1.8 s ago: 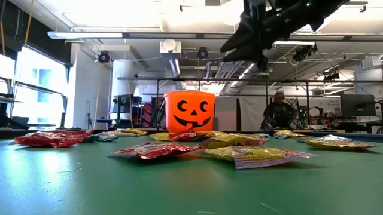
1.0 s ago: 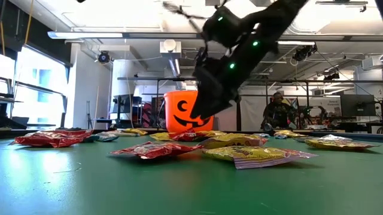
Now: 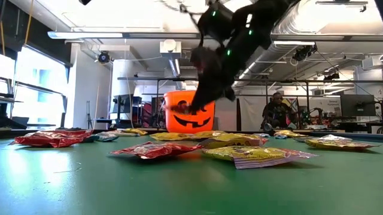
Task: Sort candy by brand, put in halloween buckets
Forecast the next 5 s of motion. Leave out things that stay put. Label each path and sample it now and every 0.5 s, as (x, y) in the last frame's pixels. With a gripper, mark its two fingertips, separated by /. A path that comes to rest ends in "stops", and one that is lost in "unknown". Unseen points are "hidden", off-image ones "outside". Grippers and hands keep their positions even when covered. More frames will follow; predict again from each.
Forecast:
red Skittles packet: (183, 109) (169, 46) (160, 20) (160, 19) hidden hidden hidden hidden hidden hidden hidden
robot's left gripper: outside (143, 10)/(140, 10) (156, 20)/(150, 26) (154, 23)/(153, 24) (134, 5)/(134, 5) outside outside outside outside outside outside
robot's right gripper: (192, 109)/(192, 109) (181, 49)/(181, 49) (174, 23)/(174, 23) (172, 19)/(173, 20) (181, 15)/(183, 31) (190, 23)/(192, 38) (191, 26)/(193, 41) (191, 29)/(194, 43) stops

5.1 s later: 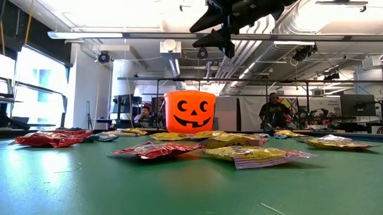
red candy packet: (53, 139) (53, 139) (53, 139) (53, 139) (56, 135) (74, 115) (92, 95) (103, 83) hidden hidden hidden
robot's left gripper: outside outside (59, 41)/(54, 33) (84, 101)/(77, 95) (82, 133)/(70, 128) (80, 139)/(77, 138) (93, 112)/(93, 112) (114, 44)/(114, 44) (100, 9)/(100, 9) outside outside
robot's right gripper: (191, 32)/(194, 44) (191, 31)/(194, 44) (201, 19)/(202, 33) (202, 18)/(205, 33) (203, 20)/(205, 34) (204, 26)/(207, 39) (204, 28)/(207, 40) (204, 30)/(207, 41) (204, 33)/(208, 43) stops

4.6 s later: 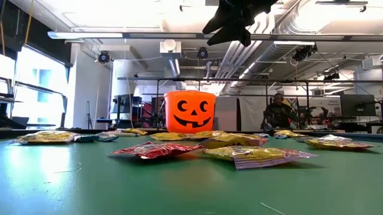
robot's left gripper: outside outside outside outside outside outside (92, 27)/(92, 25) (111, 70)/(112, 70) (108, 96)/(114, 96) (114, 113)/(122, 114) (107, 119)/(114, 123)
robot's right gripper: (204, 34)/(208, 44) (204, 35)/(208, 44) (204, 36)/(208, 44) (204, 36)/(209, 45) (204, 37)/(209, 45) (204, 39)/(209, 47) stops

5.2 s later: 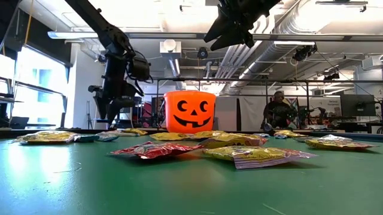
robot's left gripper: (105, 118)/(110, 121) (127, 101)/(134, 102) (125, 110)/(130, 112) (125, 107)/(130, 110) (118, 85)/(123, 85) (120, 94)/(123, 92) (116, 95)/(117, 95) (125, 109)/(131, 110) (113, 121)/(121, 124) (114, 122)/(122, 124) (114, 128)/(121, 131)

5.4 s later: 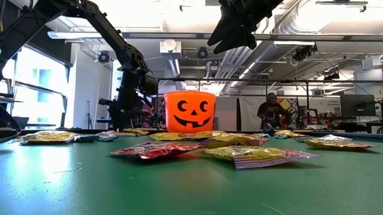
red candy packet: (116, 131) (116, 131) (116, 131) (115, 131) (114, 131) (120, 118) (131, 90) (136, 64) hidden hidden hidden
robot's left gripper: (116, 129)/(120, 131) (121, 130)/(121, 130) (118, 128)/(122, 130) (111, 132)/(118, 135) (113, 133)/(114, 133) (124, 121)/(125, 121) (132, 88)/(132, 88) (130, 40)/(130, 40) outside outside outside

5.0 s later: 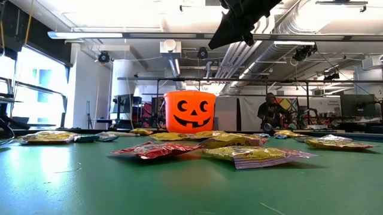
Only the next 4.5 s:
robot's left gripper: outside outside outside outside outside outside outside (58, 7)/(58, 7) (138, 66)/(138, 66) (155, 135)/(156, 132)
robot's right gripper: (209, 47)/(210, 47) (209, 47)/(210, 48) (210, 48)/(210, 49) (209, 47)/(210, 48) (208, 43)/(209, 44) (208, 43)/(209, 44) (209, 33)/(209, 33) (226, 55)/(226, 55) (251, 46)/(251, 46) (258, 58)/(258, 58)

